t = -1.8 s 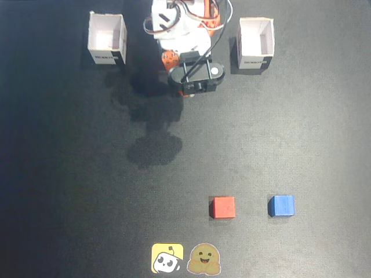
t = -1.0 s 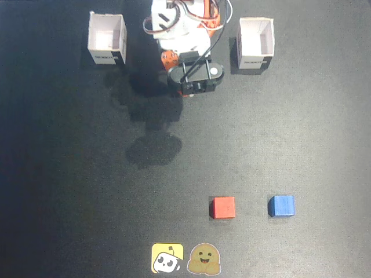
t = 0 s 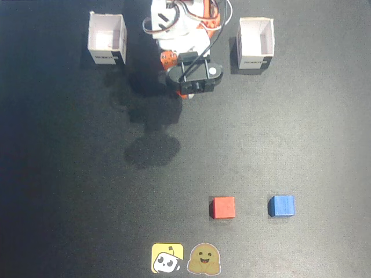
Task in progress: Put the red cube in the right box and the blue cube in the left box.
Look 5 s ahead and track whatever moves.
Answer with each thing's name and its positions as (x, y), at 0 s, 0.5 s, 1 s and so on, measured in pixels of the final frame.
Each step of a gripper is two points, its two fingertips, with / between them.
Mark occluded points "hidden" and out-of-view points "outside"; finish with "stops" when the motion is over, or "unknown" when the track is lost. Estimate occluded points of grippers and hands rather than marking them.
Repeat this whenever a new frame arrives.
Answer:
red cube: (224, 207) (224, 207) (224, 207) (224, 207) (224, 207) (224, 207) (224, 208) (222, 208) (207, 200) (163, 159) (111, 94)
gripper: (187, 96)/(187, 96) (187, 113)/(187, 113) (209, 158)/(205, 159) (229, 186)/(209, 190) (238, 203)/(211, 208) (238, 207)/(212, 211) (235, 206)/(210, 210) (235, 206)/(219, 209) (222, 202)/(206, 204) (169, 167)/(152, 165) (113, 105)/(97, 97)

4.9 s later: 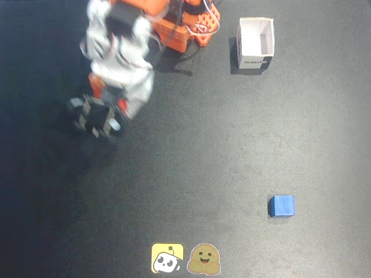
red cube: (115, 101) (96, 68) (83, 38) (90, 21) (97, 24) (103, 37) (108, 43) hidden (108, 43) stops
gripper: (125, 116)/(108, 110) (88, 68)/(75, 57) (93, 43)/(84, 29) (99, 31)/(93, 16) (102, 33)/(99, 18) (102, 33)/(97, 16) (98, 32)/(96, 26) (110, 61)/(110, 61) (162, 92)/(161, 92) (187, 96)/(187, 96) (207, 101)/(207, 101)

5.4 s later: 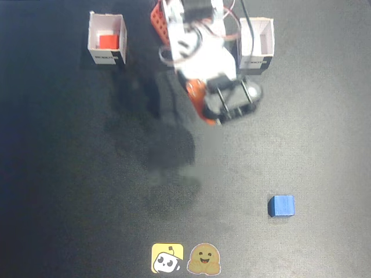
blue cube: (282, 206) (282, 206) (282, 206) (282, 206) (282, 206) (282, 206) (282, 206) (283, 206) (282, 202) (267, 186) (267, 151)
gripper: (215, 124)/(215, 124) (238, 164)/(234, 165) (269, 178)/(255, 181) (289, 189)/(271, 194) (295, 198)/(266, 204) (297, 202)/(269, 207) (300, 209)/(274, 213) (298, 210)/(274, 213) (296, 208)/(279, 210) (274, 192)/(256, 194) (268, 158)/(250, 161)

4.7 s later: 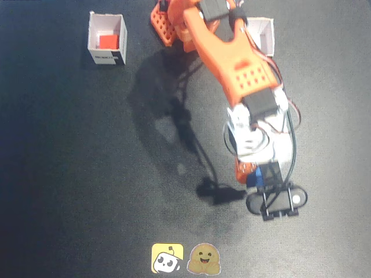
blue cube: (257, 177) (273, 134) (289, 92) (292, 69) (288, 55) (282, 42) (274, 31) (268, 30) (261, 36) (254, 45) (254, 47)
gripper: (268, 180)/(250, 182) (282, 129)/(264, 134) (305, 78)/(291, 88) (293, 62)/(281, 74) (295, 45)/(286, 60) (284, 33)/(278, 48) (275, 26)/(270, 41) (268, 24)/(262, 39) (269, 25)/(263, 41) (269, 25)/(266, 33) (281, 34)/(281, 34)

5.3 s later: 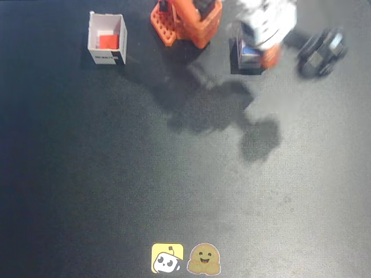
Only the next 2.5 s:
gripper: (276, 60)/(276, 60) (208, 104)/(208, 104) (178, 111)/(178, 111) (186, 108)/(186, 108) (194, 99)/(194, 99) (193, 95)/(193, 95)

